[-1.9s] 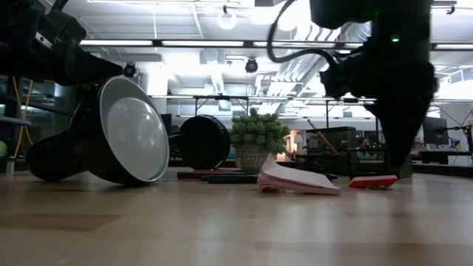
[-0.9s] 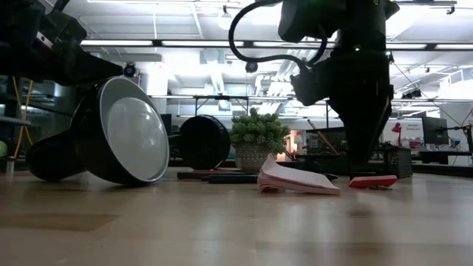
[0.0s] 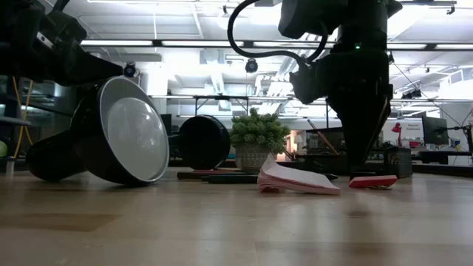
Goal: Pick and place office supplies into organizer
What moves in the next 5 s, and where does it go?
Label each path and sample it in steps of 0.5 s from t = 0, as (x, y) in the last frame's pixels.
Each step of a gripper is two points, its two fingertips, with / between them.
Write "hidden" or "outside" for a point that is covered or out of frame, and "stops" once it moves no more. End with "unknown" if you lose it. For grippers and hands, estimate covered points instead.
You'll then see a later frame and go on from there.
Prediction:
red eraser: (373, 181) (373, 181) (373, 181) (372, 181) (370, 181) (354, 165) (335, 144) (316, 123) (320, 132) (324, 139) (324, 139)
robot's right gripper: (355, 165)/(358, 167) (362, 176)/(365, 176) (366, 188)/(369, 187) (368, 189)/(369, 188) (367, 188)/(368, 187) (359, 152)/(359, 151) (340, 116)/(341, 113) (314, 126)/(317, 124) (316, 134)/(319, 133) (320, 143)/(323, 141) (320, 143)/(323, 141)

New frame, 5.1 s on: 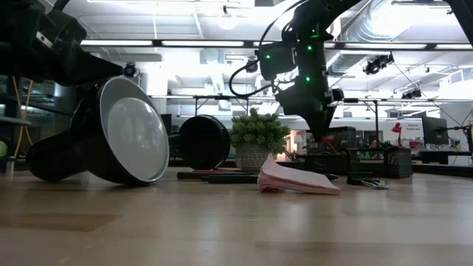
black binder clip: (366, 180) (366, 180) (366, 180) (366, 180) (366, 180) (366, 180) (366, 180) (366, 180) (372, 180) (371, 180) (355, 158)
robot's right gripper: (320, 143)/(323, 141) (318, 144)/(325, 139) (323, 131)/(331, 129) (327, 123)/(341, 123) (374, 154)/(394, 148) (373, 178)/(391, 175) (370, 177)/(388, 174) (370, 178)/(387, 176) (380, 190)/(395, 188) (387, 191)/(388, 191) (370, 160)/(370, 160)

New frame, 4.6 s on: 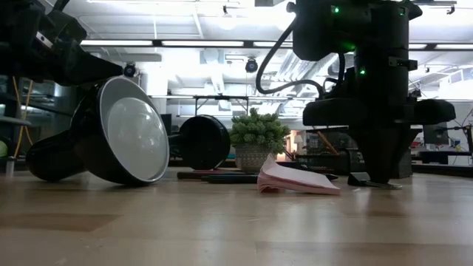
black binder clip: (371, 180) (351, 153) (331, 125) (315, 124) (305, 127) hidden hidden hidden hidden hidden hidden
robot's right gripper: (387, 191)/(387, 191) (367, 147)/(367, 147) (341, 117)/(341, 117) (316, 127)/(316, 127) (313, 137)/(313, 137) (318, 142)/(318, 142) (319, 143)/(322, 140) (331, 129)/(333, 126) (299, 115)/(304, 115) (231, 94)/(239, 99) (245, 135)/(265, 140)

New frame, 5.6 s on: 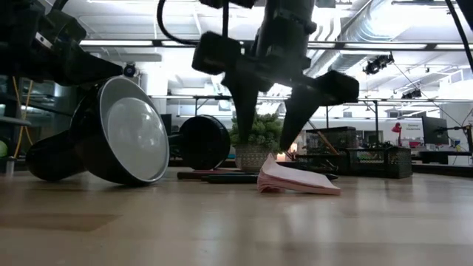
pink sticky note pad: (294, 179) (306, 178) (317, 177) (326, 177) (326, 177) (337, 178) (341, 171) (335, 157) (329, 143) (352, 127) (395, 110)
robot's right gripper: (245, 145)/(281, 153) (266, 184)/(292, 186) (302, 181)/(302, 181) (309, 103)/(309, 103) (301, 142)/(315, 141) (314, 184)/(334, 179) (340, 179)/(340, 179) (340, 122)/(340, 122) (322, 120)/(322, 120) (360, 98)/(360, 98) (395, 102)/(395, 102)

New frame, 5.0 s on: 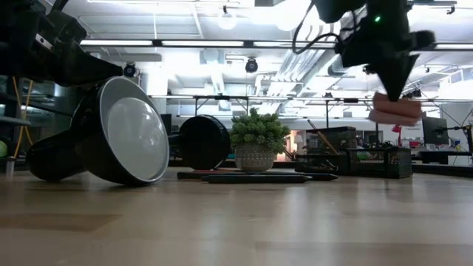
pink sticky note pad: (395, 110) (375, 125) (366, 126) (368, 138) (370, 151) (369, 161) stops
robot's right gripper: (395, 102)/(395, 102) (374, 117)/(374, 117) (365, 119)/(365, 119) (369, 132)/(369, 132) (372, 139)/(373, 138) (369, 140)/(377, 136) (356, 128)/(365, 126) (292, 127)/(296, 130) (275, 156)/(276, 159) (286, 168)/(285, 170) (294, 177)/(293, 177)

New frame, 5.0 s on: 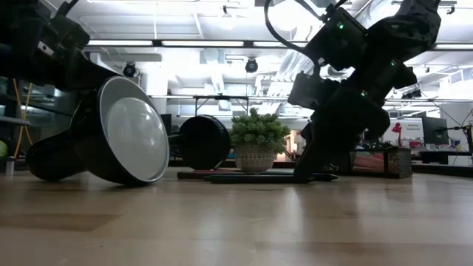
black pen: (258, 179) (250, 178) (250, 163) (269, 87) (289, 47) hidden hidden hidden hidden hidden hidden
robot's left gripper: (121, 80)/(121, 80) (122, 80)/(122, 80) (123, 80)/(123, 80) (122, 80)/(122, 80) (126, 51)/(126, 51) outside outside outside outside outside outside
robot's right gripper: (294, 177)/(293, 177) (292, 204)/(291, 204) (295, 181)/(294, 181) (302, 95)/(302, 95) (306, 48)/(307, 48) outside outside outside outside outside outside

